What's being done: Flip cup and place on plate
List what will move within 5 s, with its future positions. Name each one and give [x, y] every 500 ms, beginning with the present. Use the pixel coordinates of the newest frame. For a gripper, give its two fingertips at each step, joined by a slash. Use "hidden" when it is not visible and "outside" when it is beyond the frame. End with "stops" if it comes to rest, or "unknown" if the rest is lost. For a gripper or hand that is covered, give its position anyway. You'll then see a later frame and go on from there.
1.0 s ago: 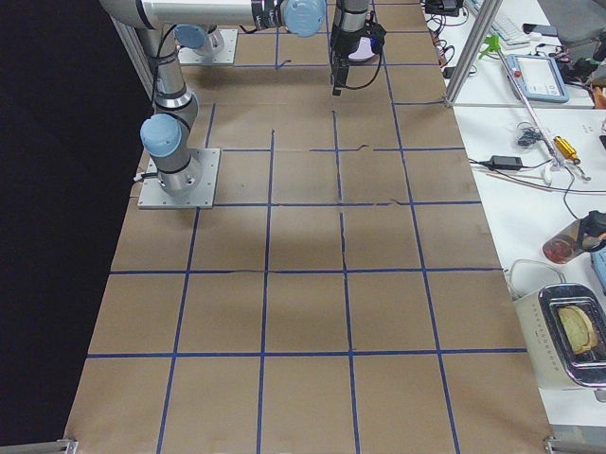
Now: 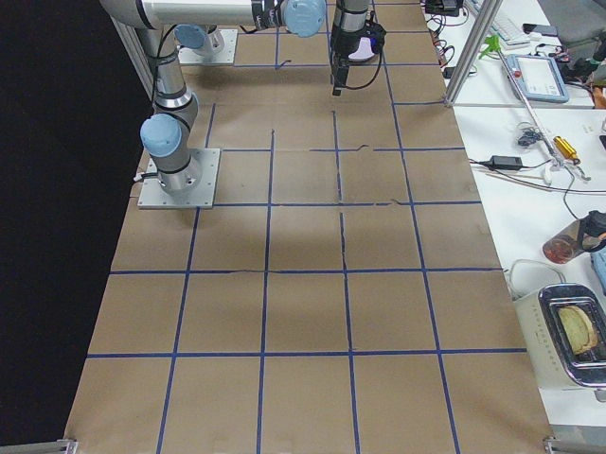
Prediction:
robot's left gripper: outside outside outside outside outside outside outside outside [274, 3]/outside [275, 3]/outside outside

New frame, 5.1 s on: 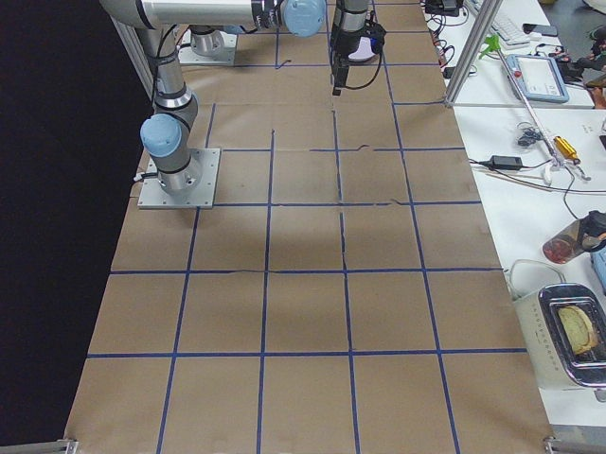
robot's left gripper: outside outside outside outside outside [340, 2]/[340, 2] [341, 24]/[341, 25] [340, 29]/[340, 30] [339, 28]/[340, 33] [333, 6]/[337, 19] outside

